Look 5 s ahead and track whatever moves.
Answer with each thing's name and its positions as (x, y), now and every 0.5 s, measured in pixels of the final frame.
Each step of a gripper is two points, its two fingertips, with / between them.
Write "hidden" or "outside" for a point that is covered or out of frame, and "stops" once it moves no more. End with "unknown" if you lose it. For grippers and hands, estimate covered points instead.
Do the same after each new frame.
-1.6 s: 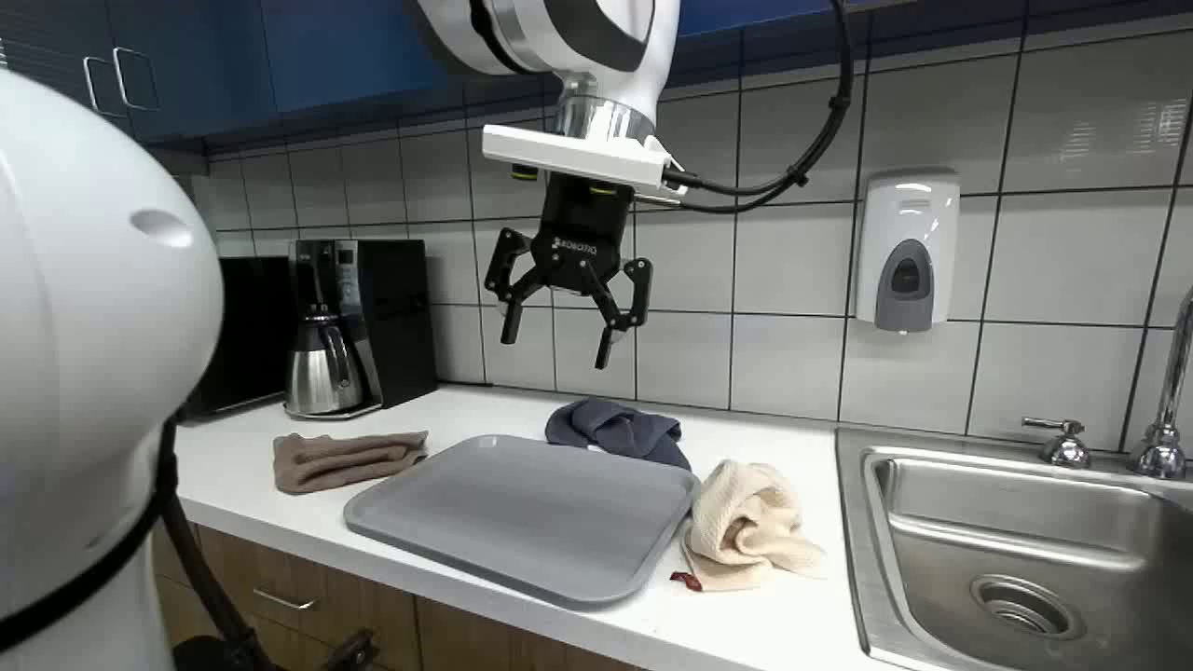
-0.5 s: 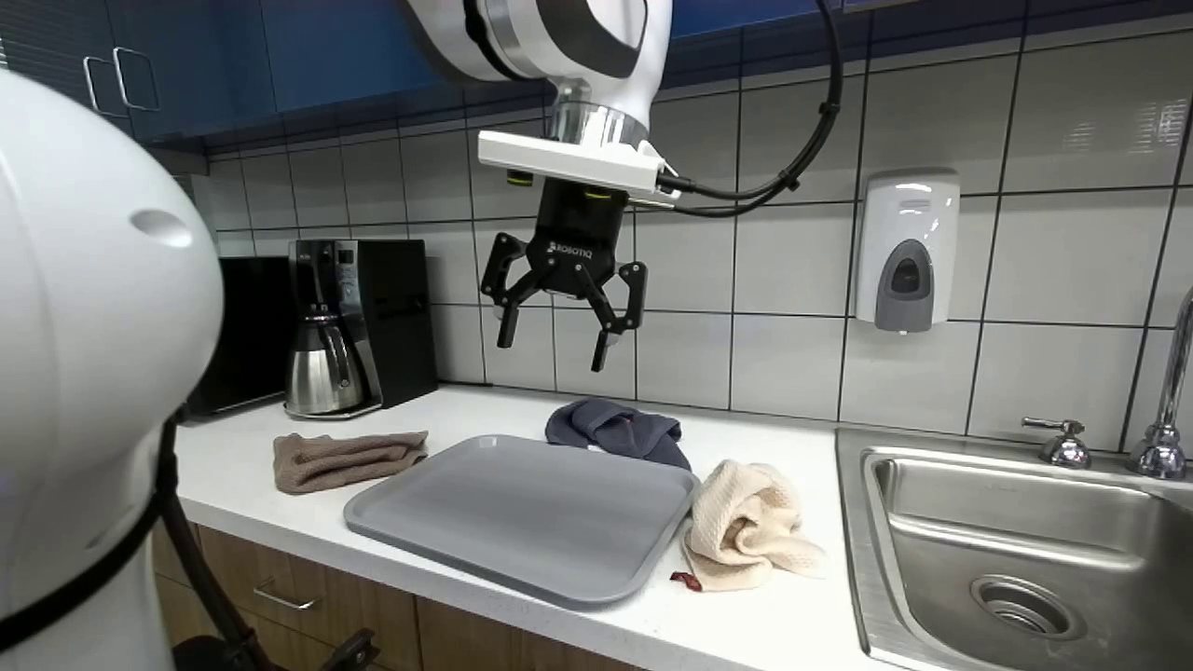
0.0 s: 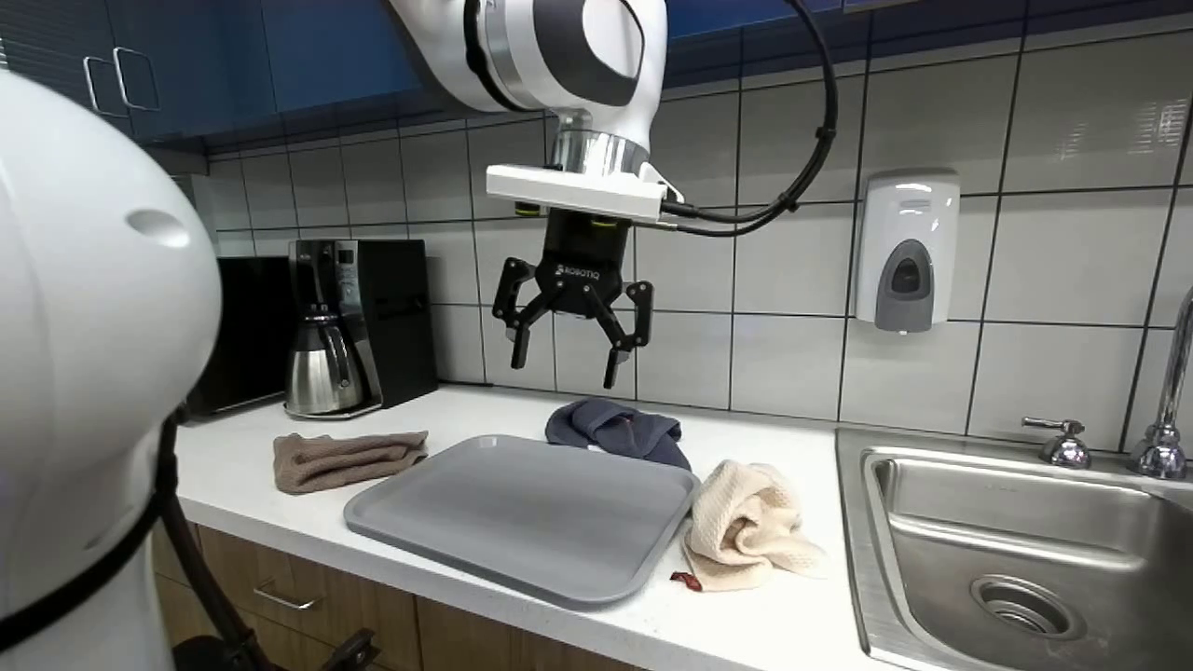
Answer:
gripper: (608, 387)/(523, 370) (666, 407)/(582, 396) (724, 424)/(641, 414) (759, 437)/(677, 426) (788, 458)/(707, 446) (803, 486)/(724, 472) (785, 505)/(708, 490) (776, 524)/(700, 507) (777, 529)/(702, 512) (755, 534)/(723, 526) (745, 528)/(739, 527)

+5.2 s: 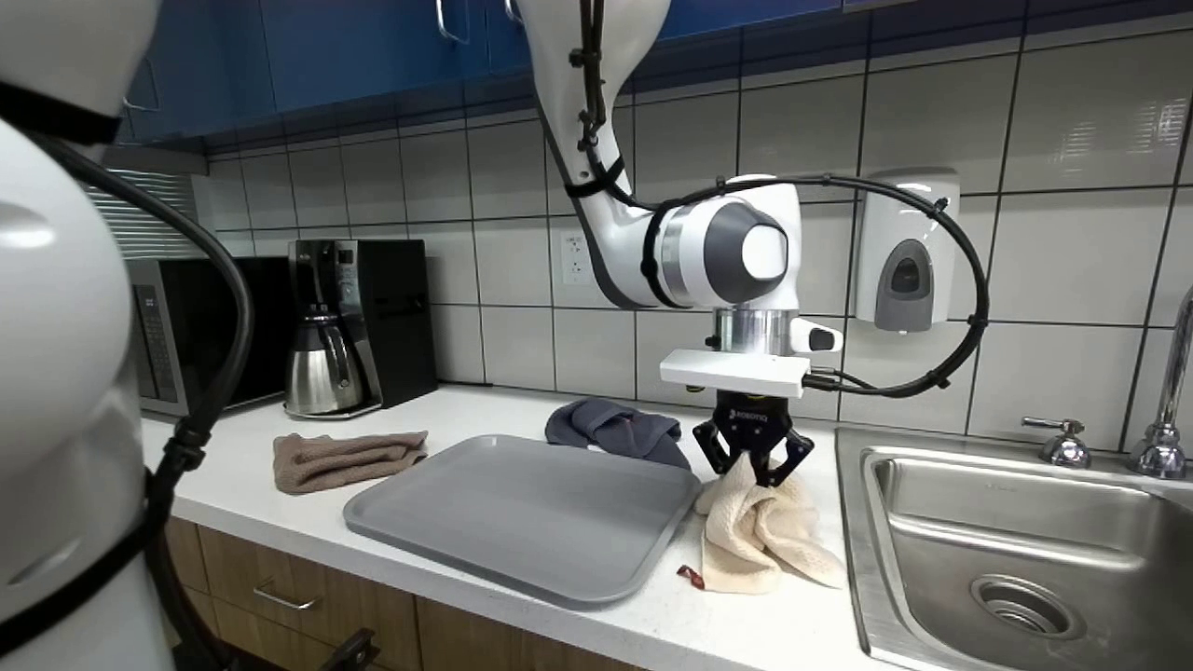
cream knitted towel: (759, 527) (747, 493) (708, 445) (658, 429) (620, 455) (603, 487) (596, 509) stops
gripper: (752, 517)/(746, 516) (750, 470)/(743, 468) (714, 419)/(708, 418) (663, 405)/(658, 404) (625, 428)/(619, 427) (607, 467)/(602, 466) (601, 487)/(596, 486) (603, 509)/(597, 508) (627, 507)/(582, 497) (647, 464)/(578, 453) (664, 427)/(597, 419)

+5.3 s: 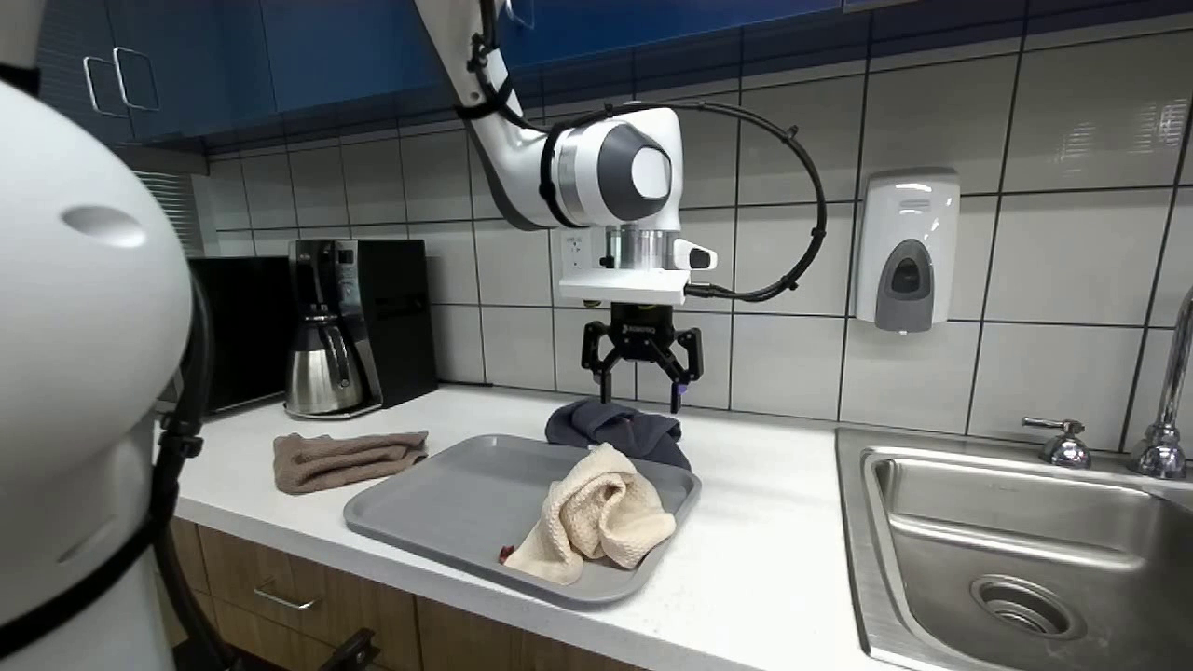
gripper: (675, 411)/(609, 404) (689, 406)/(626, 400) (690, 406)/(628, 400) (690, 406)/(628, 400) (690, 406)/(628, 400) (692, 413)/(629, 408) (699, 420)/(638, 420) (693, 425)/(636, 426) (685, 425)/(630, 427) (680, 431)/(627, 431) (678, 436)/(628, 437)

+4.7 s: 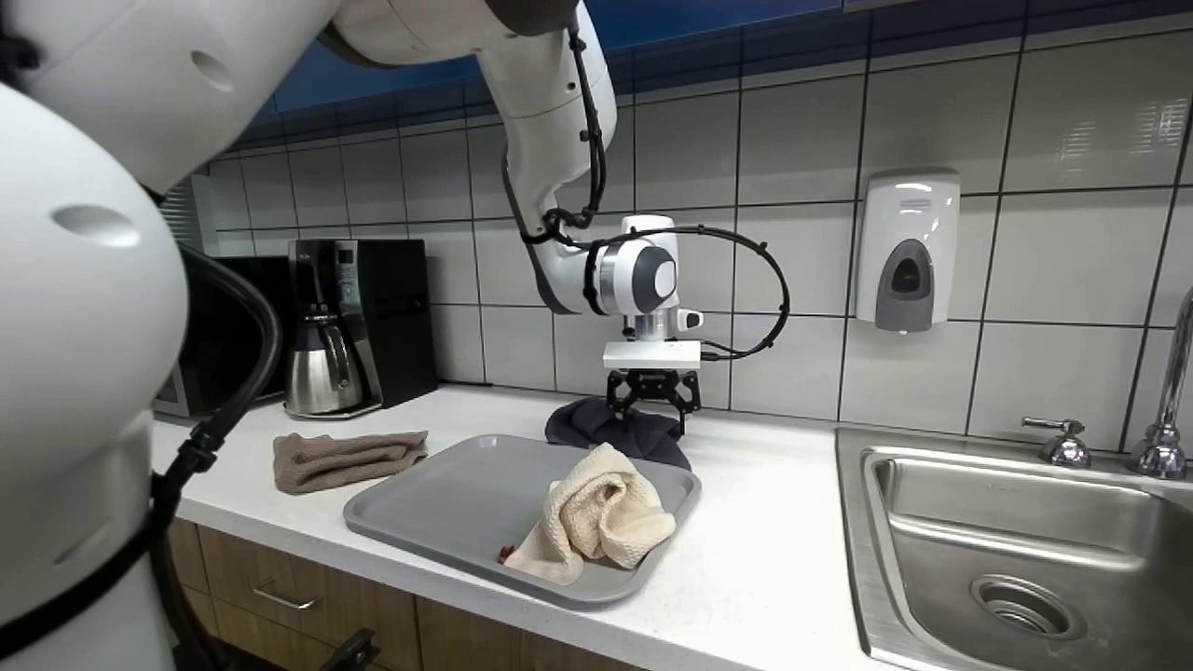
dark blue-grey towel: (619, 431) (619, 431) (619, 431) (622, 431) (622, 429) (616, 426) (605, 416) (594, 410) (579, 410) (566, 412) (560, 410)
gripper: (681, 433)/(629, 434) (675, 439)/(625, 439) (671, 442)/(622, 443) (661, 441)/(632, 441) (645, 440)/(641, 440) (641, 432)/(637, 432) (626, 405)/(623, 405) (609, 396)/(605, 396) (578, 389)/(574, 389) (555, 389)/(551, 388) (541, 380)/(537, 380)

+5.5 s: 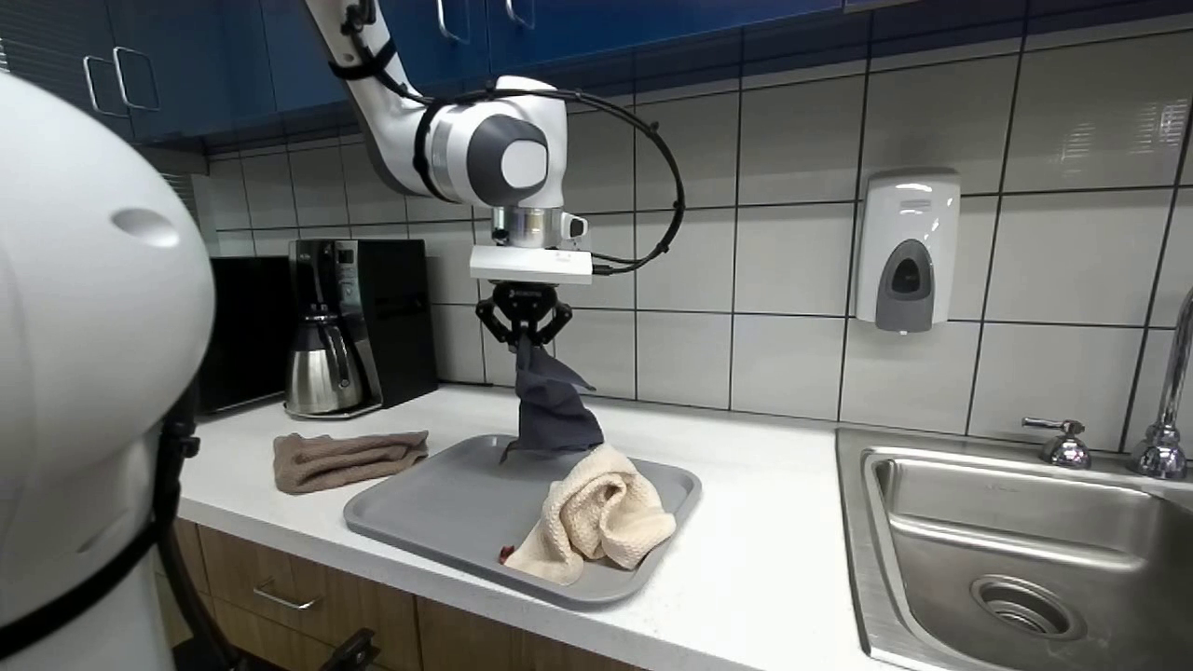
dark blue-grey towel: (552, 404) (542, 402) (536, 400) (529, 397) (523, 394) (509, 388) (503, 390) (520, 402) (537, 413) (547, 428) (549, 446)
gripper: (526, 367)/(521, 368) (517, 366)/(512, 366) (512, 356)/(507, 356) (505, 350)/(500, 350) (504, 347)/(499, 347) (507, 326)/(503, 326) (518, 326)/(513, 326) (532, 340)/(528, 340) (555, 366)/(550, 366) (570, 390)/(566, 390) (567, 432)/(562, 432)

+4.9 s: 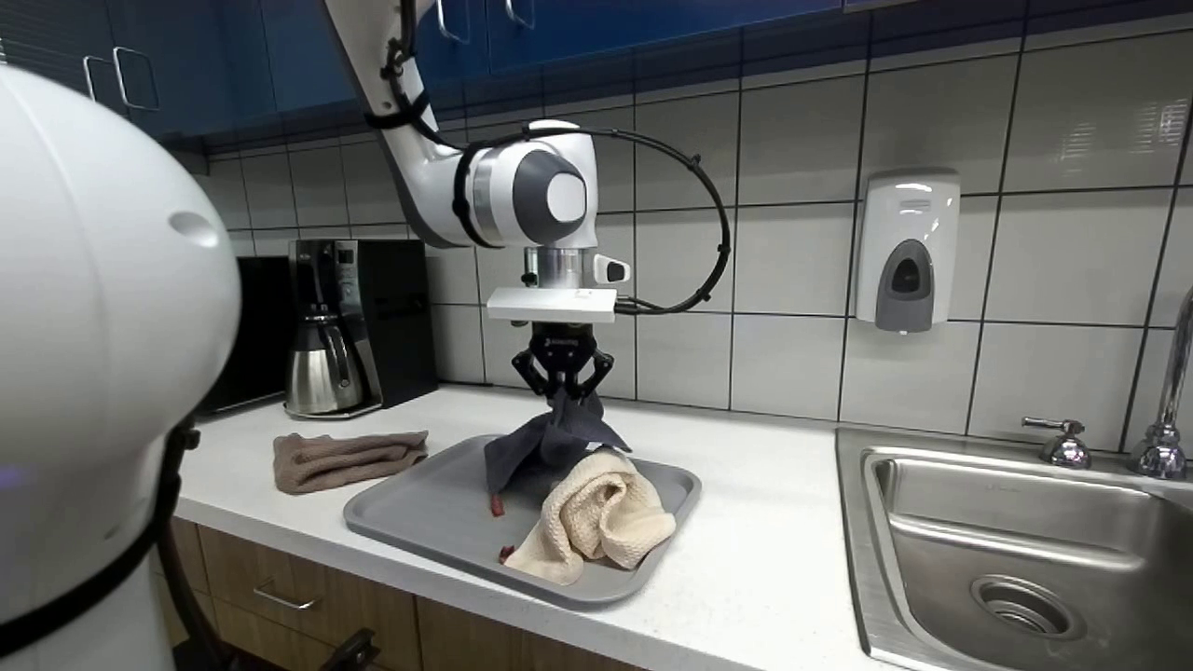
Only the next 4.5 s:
gripper: (567, 425)/(563, 425) (572, 464)/(567, 464) (579, 486)/(570, 486) (594, 449)/(548, 451) (585, 408)/(523, 412) (554, 399)/(494, 399) (525, 395)/(467, 392) (500, 394)/(447, 388) (456, 391)/(409, 384) (436, 393)/(395, 386)

